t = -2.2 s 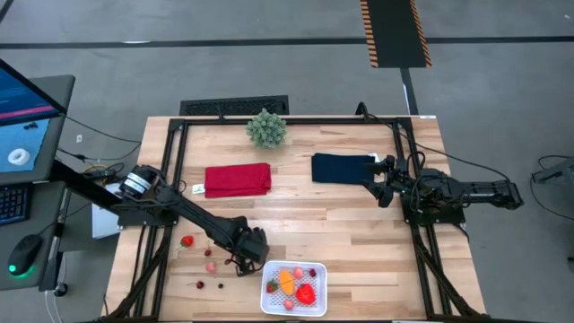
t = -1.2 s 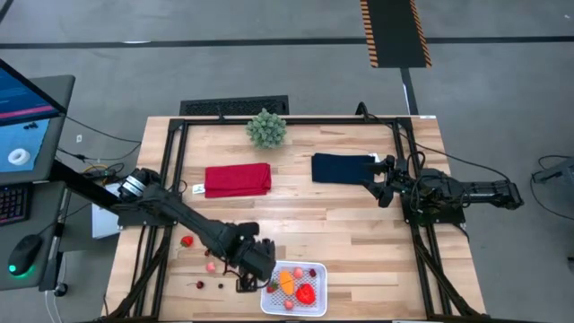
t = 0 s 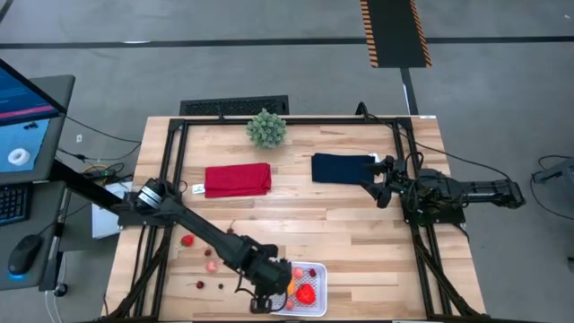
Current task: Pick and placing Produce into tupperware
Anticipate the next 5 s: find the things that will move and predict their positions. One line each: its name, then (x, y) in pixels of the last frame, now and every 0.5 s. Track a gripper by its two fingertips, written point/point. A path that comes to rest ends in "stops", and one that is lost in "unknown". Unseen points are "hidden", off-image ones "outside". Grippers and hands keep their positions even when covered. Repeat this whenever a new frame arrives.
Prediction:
robot's left gripper: (273, 287)/(273, 291) (279, 267)/(281, 282) (274, 244)/(284, 261) (248, 224)/(263, 238) (241, 224)/(258, 233) (232, 216)/(245, 227) (208, 227)/(216, 240) (210, 247)/(220, 265) (219, 253)/(229, 272) (227, 246)/(238, 264) (227, 246)/(238, 264)

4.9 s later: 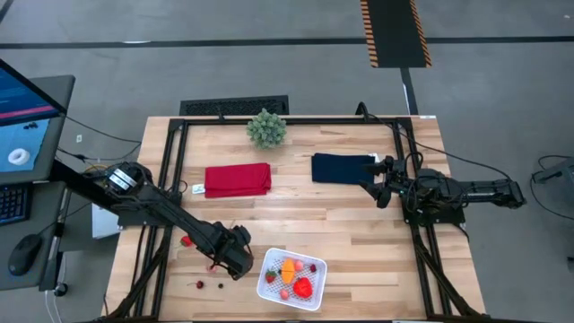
robot's left gripper: (227, 245)/(238, 263) (224, 249)/(235, 265) (228, 257)/(232, 262) (228, 260)/(228, 260) (229, 253)/(229, 253) (237, 257)/(237, 257) (248, 269)/(248, 269) (257, 283)/(257, 283) (261, 273)/(263, 284) (237, 251)/(246, 262) (229, 241)/(243, 262)

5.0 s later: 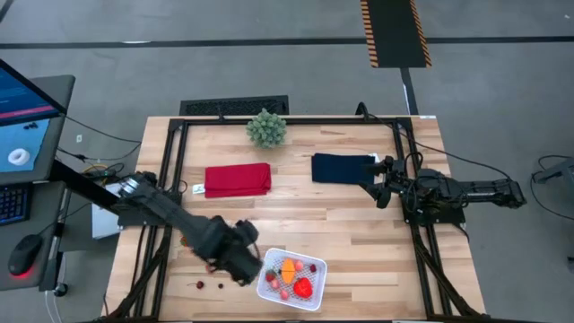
robot's left gripper: (229, 241)/(243, 262) (217, 223)/(229, 241) (217, 222)/(232, 235) (221, 218)/(238, 230) (225, 215)/(241, 225) (224, 218)/(239, 226) (229, 222)/(231, 223) (231, 224)/(231, 224) (241, 224)/(241, 224) (241, 246)/(241, 246) (249, 261)/(249, 261)

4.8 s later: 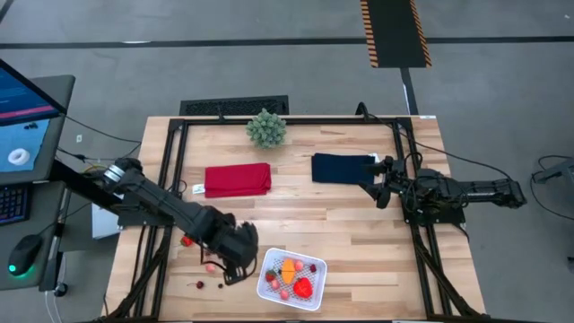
robot's left gripper: (241, 256)/(241, 256) (268, 271)/(268, 271) (284, 268)/(286, 274) (269, 234)/(276, 249) (230, 225)/(238, 234) (216, 224)/(223, 234) (220, 226)/(229, 234) (224, 218)/(232, 225) (204, 214)/(211, 224) (182, 223)/(192, 232) (175, 232)/(188, 245)

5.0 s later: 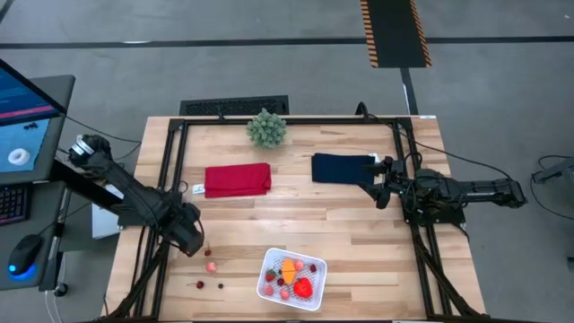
bright red strawberry: hidden hidden hidden hidden hidden hidden (204, 228) (234, 226) (258, 182) hidden (291, 274)
robot's left gripper: (175, 232)/(188, 245) (167, 240)/(182, 254) (170, 241)/(184, 255) (171, 242)/(182, 253) (176, 245)/(178, 247) (177, 253)/(177, 253) (194, 235)/(194, 235) (223, 232)/(223, 232) (251, 195)/(251, 195) (267, 231)/(267, 231) (265, 268)/(265, 268)

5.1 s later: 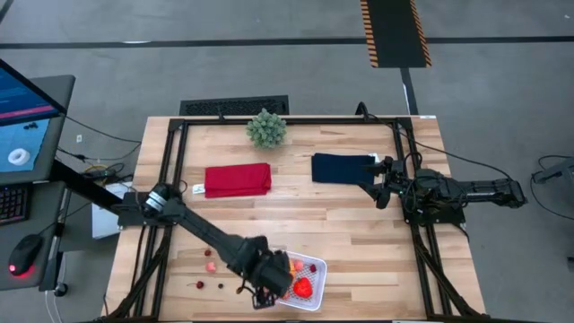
robot's left gripper: (266, 275)/(266, 275) (276, 272)/(277, 275) (264, 236)/(270, 250) (224, 210)/(231, 216) (200, 223)/(208, 225) (207, 231)/(215, 230) (201, 240)/(217, 236) (199, 248)/(217, 243) (201, 248)/(217, 245) (205, 247)/(211, 246) (210, 246)/(210, 246)

